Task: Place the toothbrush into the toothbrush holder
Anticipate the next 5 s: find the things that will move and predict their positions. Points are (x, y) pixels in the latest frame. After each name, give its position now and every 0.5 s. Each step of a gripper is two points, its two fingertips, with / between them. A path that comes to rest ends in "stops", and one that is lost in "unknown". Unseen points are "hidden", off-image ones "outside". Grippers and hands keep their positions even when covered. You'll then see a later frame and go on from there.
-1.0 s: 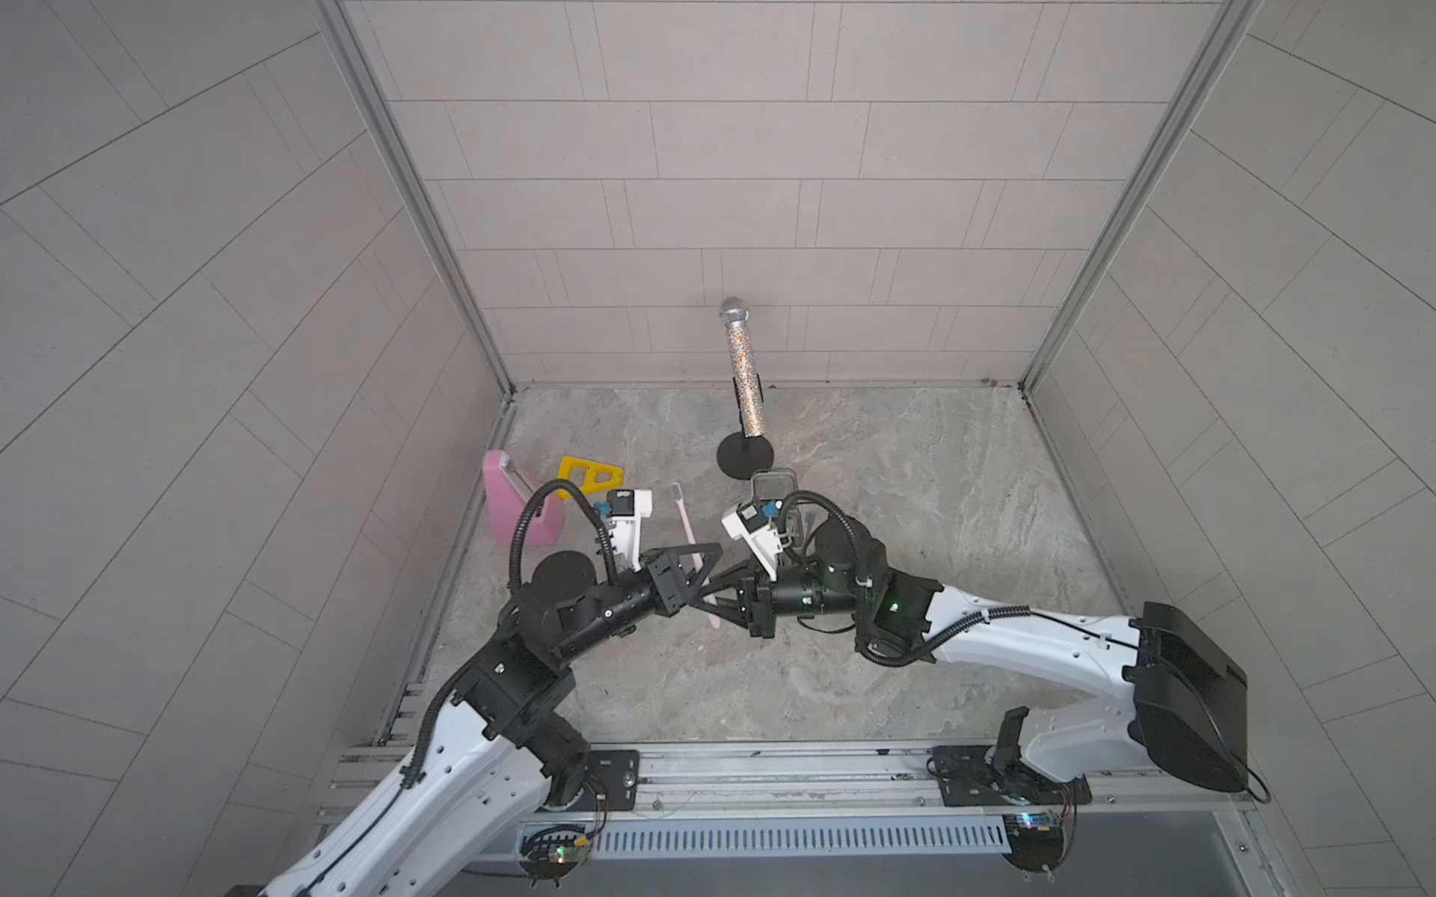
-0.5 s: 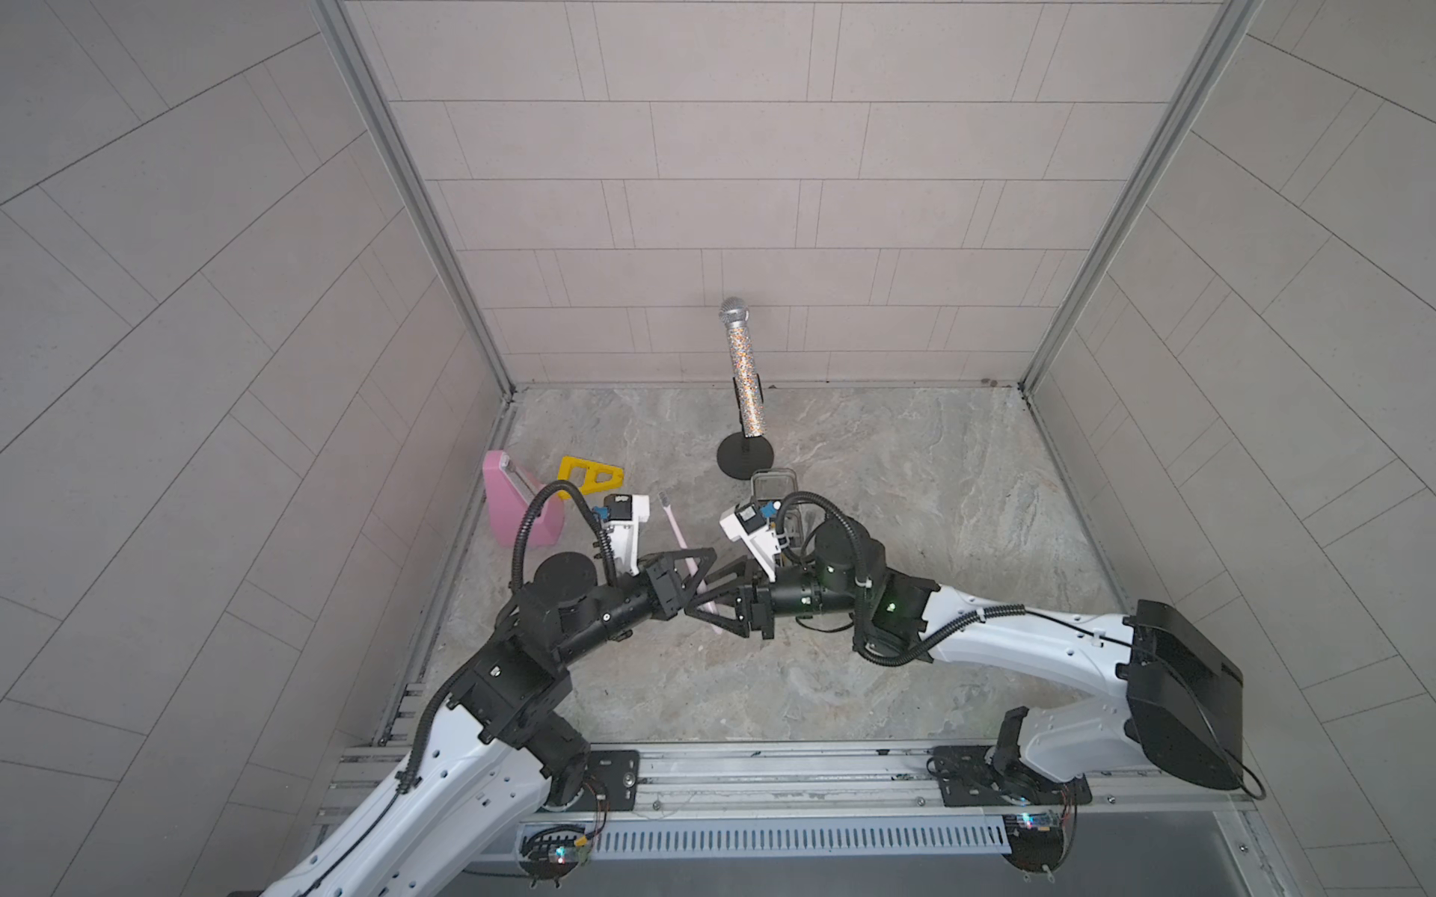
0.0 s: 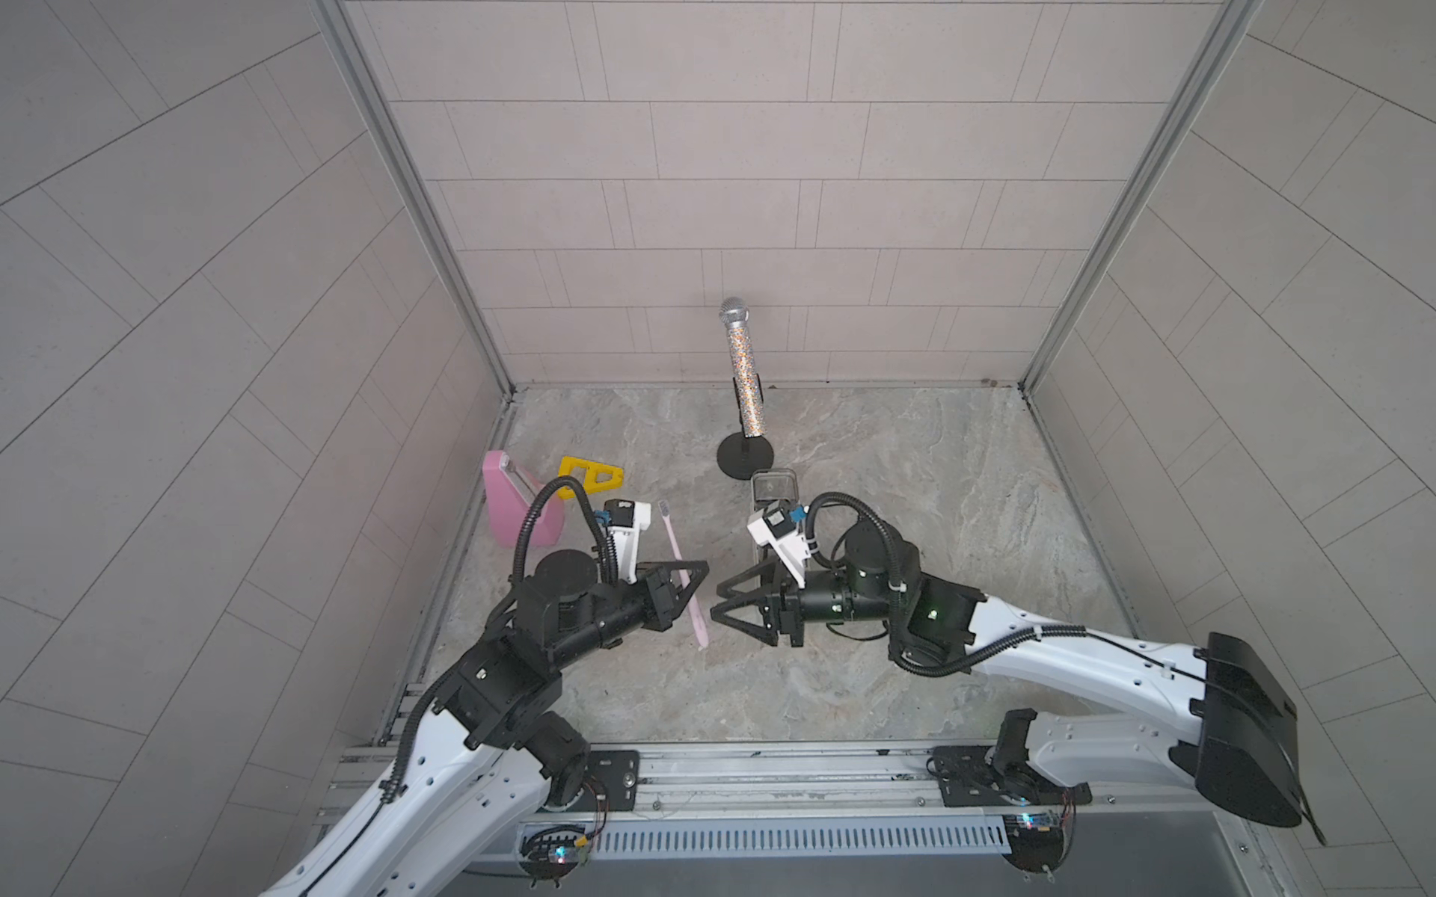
pink toothbrush: (684, 581) (698, 594) (705, 599) (723, 588) (774, 567) (821, 540) (803, 529) (795, 532) (795, 532) (786, 541) (777, 552)
left gripper: (709, 570)/(707, 563) (725, 583)/(720, 576) (731, 585)/(727, 579) (733, 587)/(729, 580) (725, 590)/(720, 583) stops
right gripper: (709, 614)/(716, 588) (702, 552)/(711, 531) (675, 549)/(678, 540) (692, 548)/(694, 539) (747, 531)/(749, 525) (808, 507)/(810, 500) (790, 498)/(794, 491) (783, 499)/(788, 493) (786, 500)/(791, 493) (775, 511)/(779, 505) (764, 523)/(768, 517)

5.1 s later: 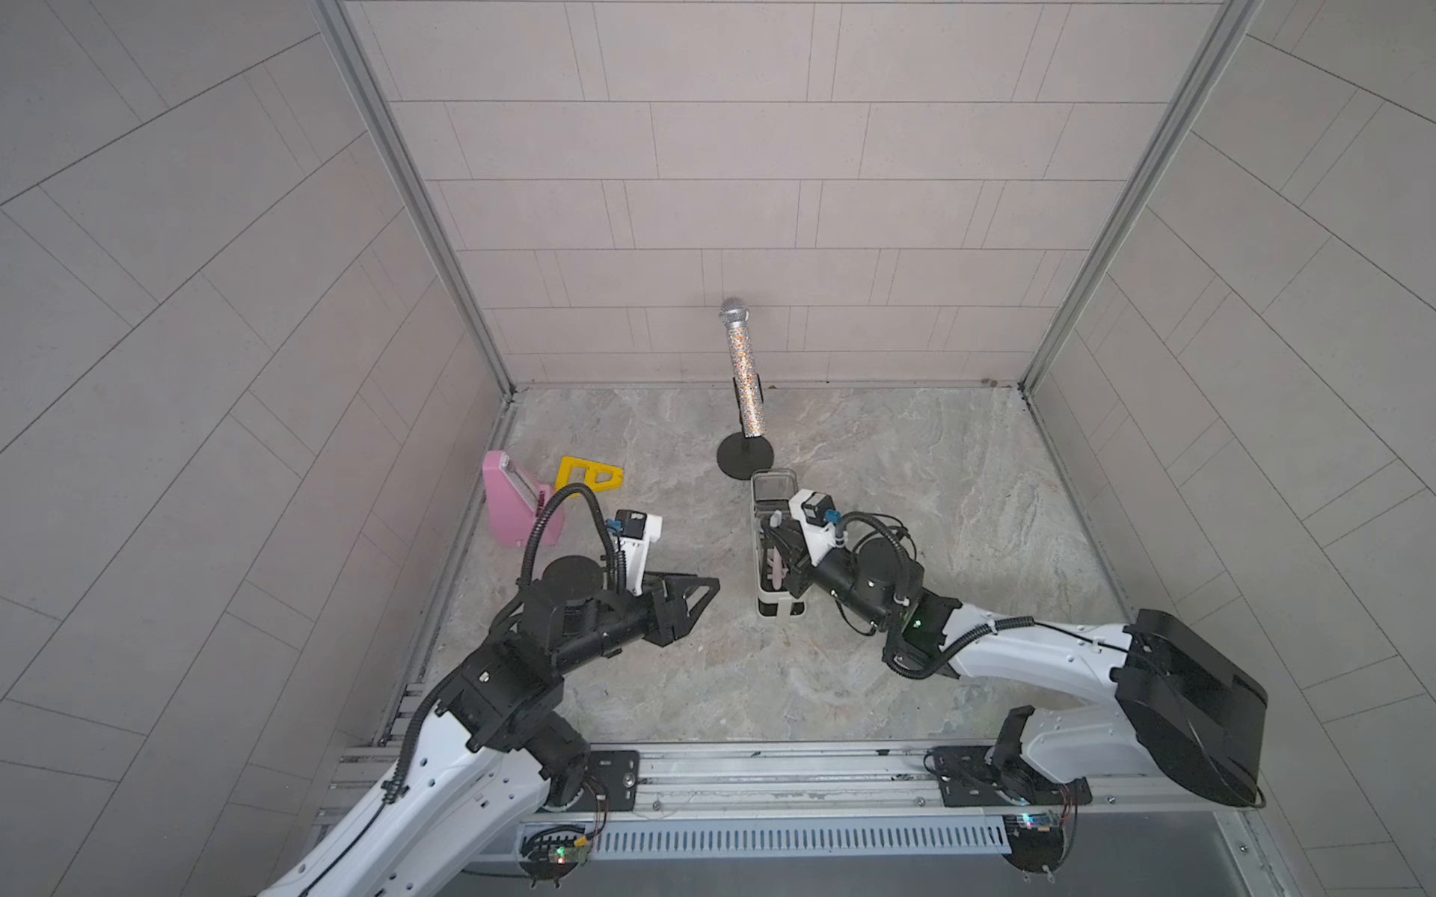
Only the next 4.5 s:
left gripper: (720, 585)/(718, 579) (718, 585)/(716, 579) (718, 585)/(716, 579) (718, 585)/(716, 579) (687, 571)/(682, 564) (634, 523)/(606, 520) (614, 521)/(549, 516) (611, 498)/(546, 496) (617, 504)/(555, 502) (622, 500)/(559, 498)
right gripper: (763, 525)/(767, 518) (765, 539)/(769, 532) (761, 543)/(776, 530) (756, 543)/(780, 521) (804, 528)/(839, 501) (907, 510)/(960, 499) (946, 524)/(1002, 519) (933, 507)/(991, 504) stops

